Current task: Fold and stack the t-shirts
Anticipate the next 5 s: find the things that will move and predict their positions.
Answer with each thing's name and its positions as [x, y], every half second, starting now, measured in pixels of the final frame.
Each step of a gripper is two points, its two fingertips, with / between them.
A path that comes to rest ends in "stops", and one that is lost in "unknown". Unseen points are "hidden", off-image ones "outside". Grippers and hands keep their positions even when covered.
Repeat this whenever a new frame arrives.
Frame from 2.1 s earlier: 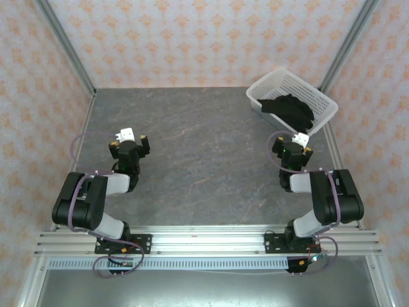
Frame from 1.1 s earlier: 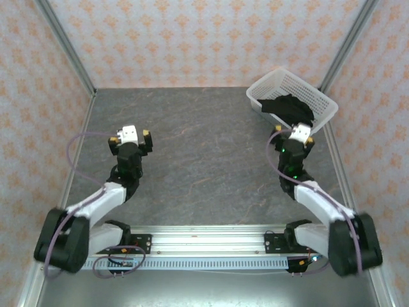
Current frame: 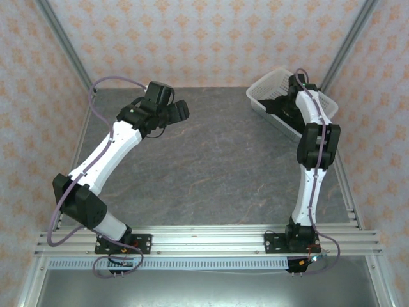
black t-shirt with floral print: [289, 113] [287, 100] [269, 83] [223, 107] [218, 139] [216, 138] [208, 132] [200, 126] [194, 126] [197, 149] [200, 149]
robot's left gripper: [163, 116]/[183, 110] [157, 116]/[176, 111] [143, 115]/[163, 109] [114, 123]/[136, 112] [132, 147]/[152, 138] [170, 174]/[189, 166] [176, 164]/[177, 164] [165, 132]/[166, 132] [143, 120]/[145, 120] [139, 136]/[141, 136] [143, 136]/[156, 134]
robot's right gripper: [291, 118]/[296, 121] [303, 68]/[303, 69] [267, 9]/[267, 9] [163, 75]/[163, 75] [190, 129]/[205, 130] [257, 132]/[270, 141] [257, 140]/[264, 145] [267, 99]/[267, 99] [262, 90]/[262, 90] [258, 122]/[258, 122] [249, 138]/[255, 141]

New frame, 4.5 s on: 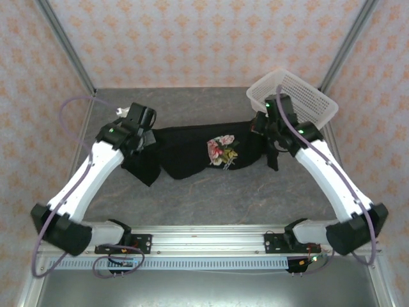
robot's left gripper: [139, 137]/[140, 136] [143, 136]/[156, 133] [152, 165]/[165, 160] [169, 164]/[169, 164] [161, 151]/[161, 151] [160, 152]/[160, 152] [157, 140]/[157, 139] [153, 145]/[153, 145] [148, 151]/[149, 151] stops
robot's right gripper: [258, 121]/[258, 121] [249, 138]/[254, 141] [258, 140]/[271, 146] [269, 152]/[281, 159] [255, 155]/[263, 161] [255, 161]/[256, 161] [261, 148]/[261, 148] [263, 164]/[265, 164] [266, 163]/[272, 170] [260, 163]/[266, 169] [261, 169]/[264, 172]

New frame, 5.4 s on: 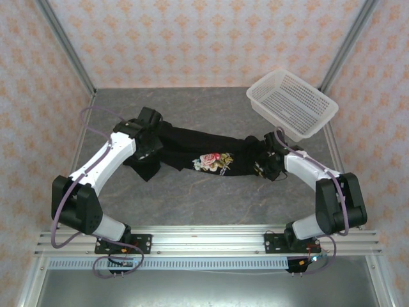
black t-shirt with floral print: [200, 152] [200, 151] [193, 128] [168, 94] [155, 100] [166, 121] [181, 142] [188, 150] stops
robot's left gripper: [150, 151]/[150, 150] [148, 136]/[148, 136] [120, 73]/[120, 73] [68, 17]/[68, 17] [40, 14]/[40, 13] [106, 158]/[107, 158] [94, 160]/[95, 160] [93, 161]/[93, 161] [96, 161]/[97, 161] [101, 163]/[101, 163] [107, 172]/[108, 171]
robot's right gripper: [258, 170]/[260, 172] [264, 148]/[264, 148] [267, 80]/[267, 80] [267, 30]/[267, 30] [265, 49]/[266, 49] [247, 184]/[247, 184] [240, 191]/[240, 191] [249, 182]/[261, 187] [245, 185]/[250, 192] [255, 172]/[255, 172] [263, 164]/[271, 170]

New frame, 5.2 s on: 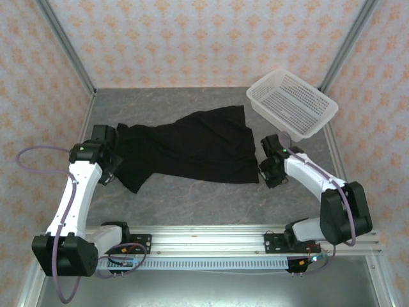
black t-shirt with floral print: [188, 148] [188, 148] [188, 148] [188, 148] [188, 149] [182, 144] [171, 135] [173, 134] [179, 114] [167, 78] [178, 129]
robot's left gripper: [108, 172]/[108, 172] [110, 172]/[110, 172] [110, 172]/[110, 172] [110, 172]/[111, 172] [110, 172]/[111, 172] [109, 164]/[110, 164] [77, 134]/[77, 134] [69, 100]/[69, 100] [87, 48]/[87, 48] [8, 7]/[8, 7] [115, 168]/[115, 168]
robot's right gripper: [262, 175]/[267, 182] [254, 175]/[257, 183] [254, 174]/[256, 183] [256, 176]/[259, 187] [254, 180]/[256, 185] [252, 156]/[252, 156] [266, 102]/[266, 102] [265, 79]/[265, 79] [243, 47]/[243, 47] [285, 5]/[285, 5] [254, 139]/[254, 139]

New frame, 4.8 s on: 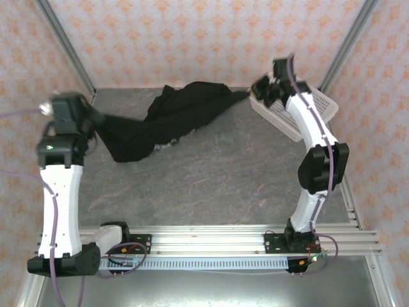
black t-shirt with floral print: [171, 118] [187, 145] [187, 143] [179, 129] [180, 120] [182, 137] [185, 153] [189, 158] stops
robot's left gripper: [89, 114]/[89, 114] [118, 190]/[118, 189] [58, 149]/[59, 149] [82, 98]/[82, 98] [63, 24]/[63, 24] [63, 98]/[63, 97] [105, 209]/[105, 208] [121, 198]/[121, 198] [124, 183]/[125, 183] [110, 199]/[123, 185] [114, 180]/[123, 172]
robot's right gripper: [253, 91]/[253, 91] [267, 160]/[267, 160] [275, 132]/[275, 132] [250, 86]/[250, 86] [273, 20]/[273, 20] [264, 48]/[264, 48] [266, 161]/[266, 161] [282, 172]/[282, 172] stops

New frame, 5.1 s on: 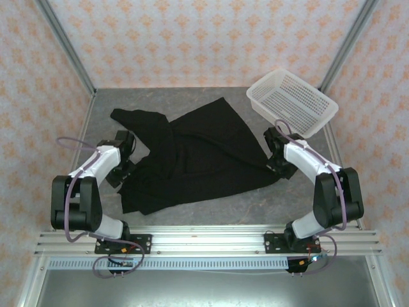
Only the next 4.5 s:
black t-shirt with floral print: [190, 158] [191, 158] [182, 139] [177, 124] [175, 122] [171, 107] [163, 75] [178, 145] [189, 159] [191, 155]
robot's left gripper: [116, 183]/[125, 176] [125, 182]/[129, 179] [110, 148]/[110, 148] [65, 128]/[65, 127] [51, 98]/[51, 98] [56, 54]/[56, 54] [53, 85]/[53, 85] [115, 202]/[115, 201] [126, 205]/[126, 205] [123, 190]/[123, 190]
robot's right gripper: [283, 174]/[283, 174] [282, 174]/[282, 174] [276, 133]/[276, 133] [288, 87]/[288, 87] [281, 52]/[282, 52] [268, 22]/[268, 22] [274, 33]/[274, 33] [274, 155]/[274, 155] [294, 175]/[294, 175] [288, 179]/[288, 179]

